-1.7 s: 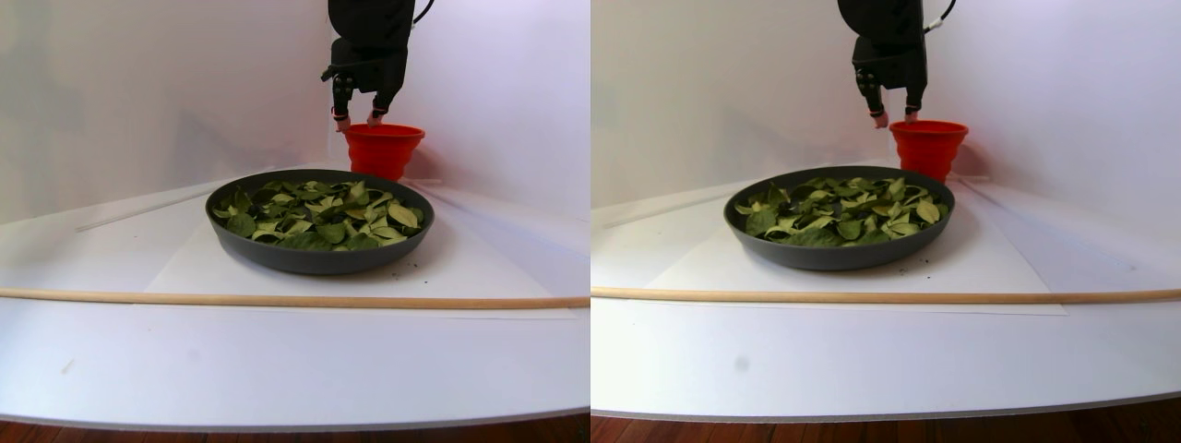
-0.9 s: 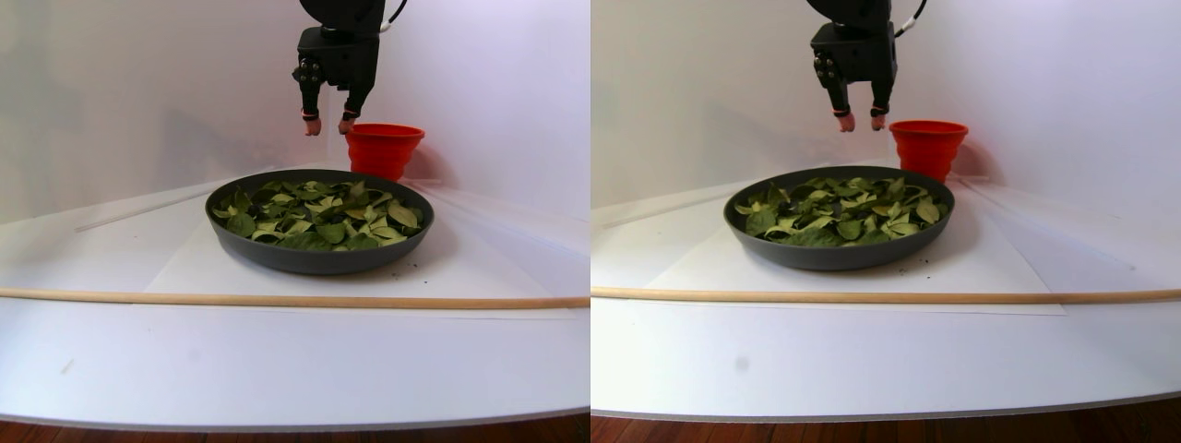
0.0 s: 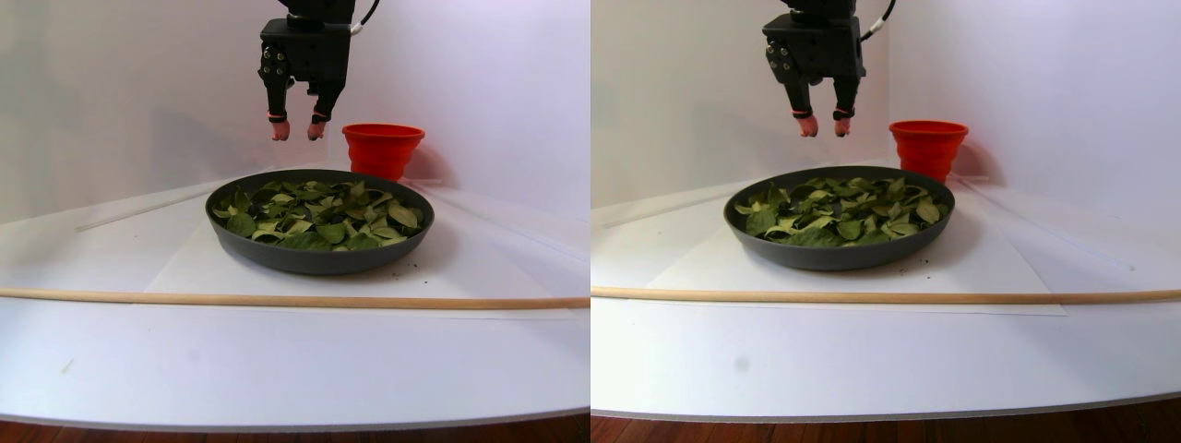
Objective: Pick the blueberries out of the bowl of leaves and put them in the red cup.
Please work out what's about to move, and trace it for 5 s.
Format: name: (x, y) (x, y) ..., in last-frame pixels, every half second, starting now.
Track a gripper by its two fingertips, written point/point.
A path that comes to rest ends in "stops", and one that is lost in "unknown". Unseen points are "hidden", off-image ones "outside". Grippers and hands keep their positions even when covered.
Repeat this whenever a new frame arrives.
black gripper with pink fingertips: (280, 138)/(314, 138) (271, 146)/(306, 146) (253, 151)/(290, 153) (249, 174)/(284, 177) (245, 190)/(280, 193) (244, 198)/(279, 200) (239, 203)/(272, 205) (236, 207)/(271, 209) (237, 210)/(272, 212) (242, 210)/(271, 212) (249, 209)/(273, 211)

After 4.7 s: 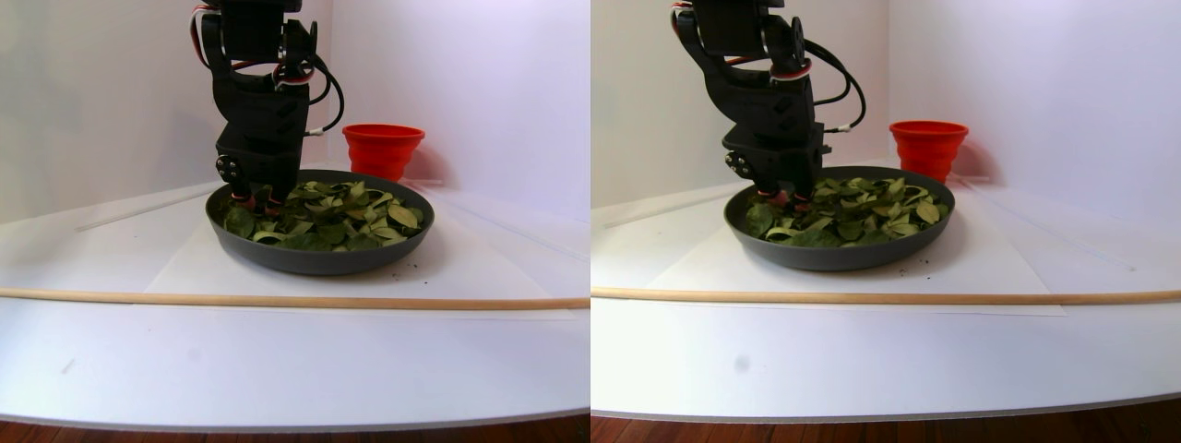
dark blueberry: (257, 210) (262, 210) (270, 195) (289, 181) (311, 167) (328, 150) (351, 127) (367, 102) (374, 106) (380, 111) (383, 116)
black gripper with pink fingertips: (245, 210)/(269, 212) (251, 209)/(275, 210) (259, 193)/(283, 195) (278, 180)/(301, 181) (300, 167)/(322, 167) (316, 150)/(340, 148) (340, 129)/(362, 126) (356, 105)/(376, 102) (363, 110)/(384, 105) (369, 114)/(391, 109) (372, 119)/(394, 114)

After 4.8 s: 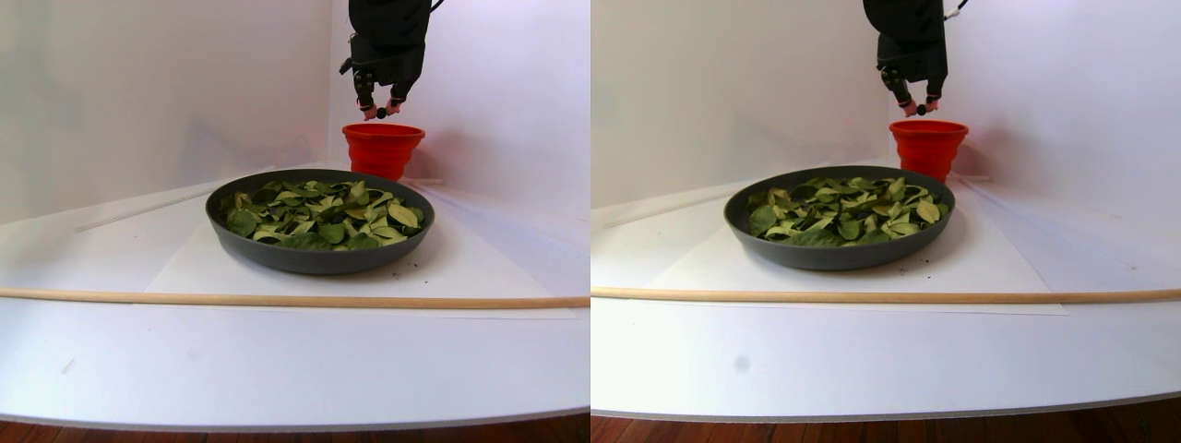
black gripper with pink fingertips: (371, 116)/(393, 111) (373, 122)/(395, 118) (367, 126)/(395, 122) (367, 120)/(395, 115) (366, 115)/(395, 110) (363, 119)/(393, 113) (358, 132)/(388, 127) (350, 148)/(382, 145) (336, 161)/(370, 159) (321, 180)/(356, 178) (314, 196)/(349, 194)

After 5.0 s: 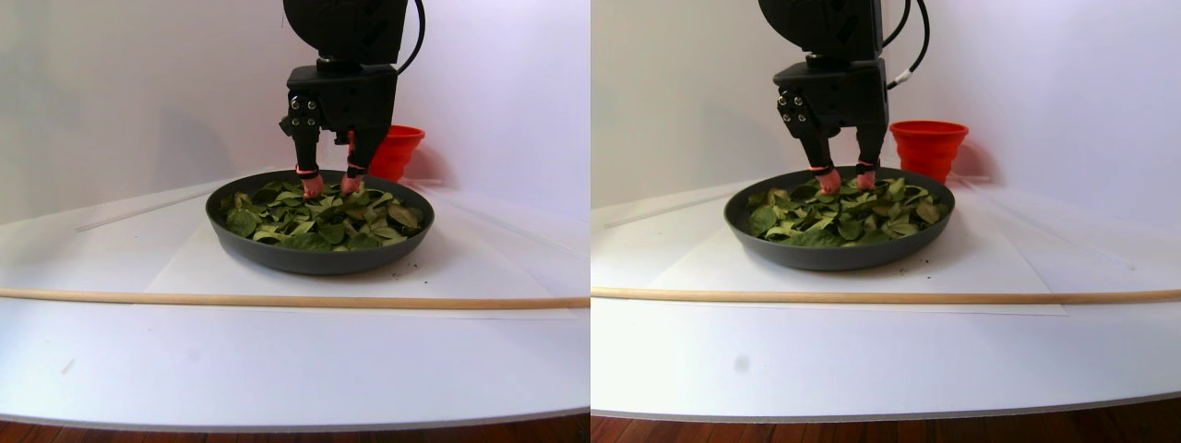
dark blueberry: (338, 216) (338, 216) (338, 216) (338, 216) (338, 216) (339, 217) (340, 218) (341, 217) (342, 205) (347, 185) (364, 158)
black gripper with pink fingertips: (314, 196)/(349, 194) (318, 211)/(353, 209) (321, 220)/(356, 218) (323, 220)/(358, 218) (323, 220)/(358, 218) (323, 221)/(356, 221) (323, 223)/(354, 223) (328, 219)/(354, 219) (329, 205)/(355, 203) (334, 185)/(359, 184) (352, 160)/(375, 155)

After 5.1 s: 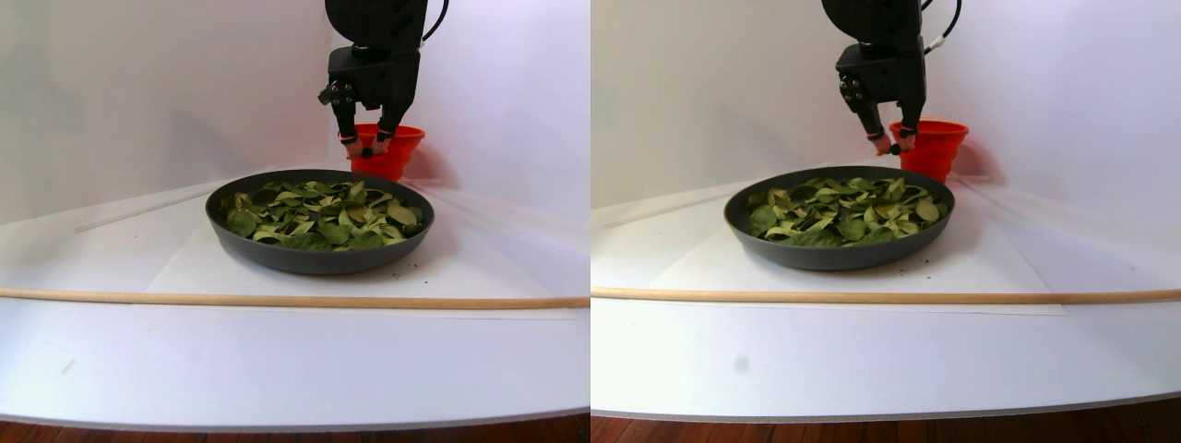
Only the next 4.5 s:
dark blueberry: (367, 153) (369, 135) (375, 105) (379, 107) (380, 114) (379, 117) (378, 118) hidden hidden hidden
black gripper with pink fingertips: (356, 155)/(378, 150) (358, 137)/(380, 131) (364, 109)/(386, 103) (368, 111)/(390, 105) (369, 118)/(391, 111) (368, 121)/(390, 114) (366, 123)/(390, 117) (365, 126)/(391, 120) (362, 123)/(390, 118) (358, 112)/(385, 107)

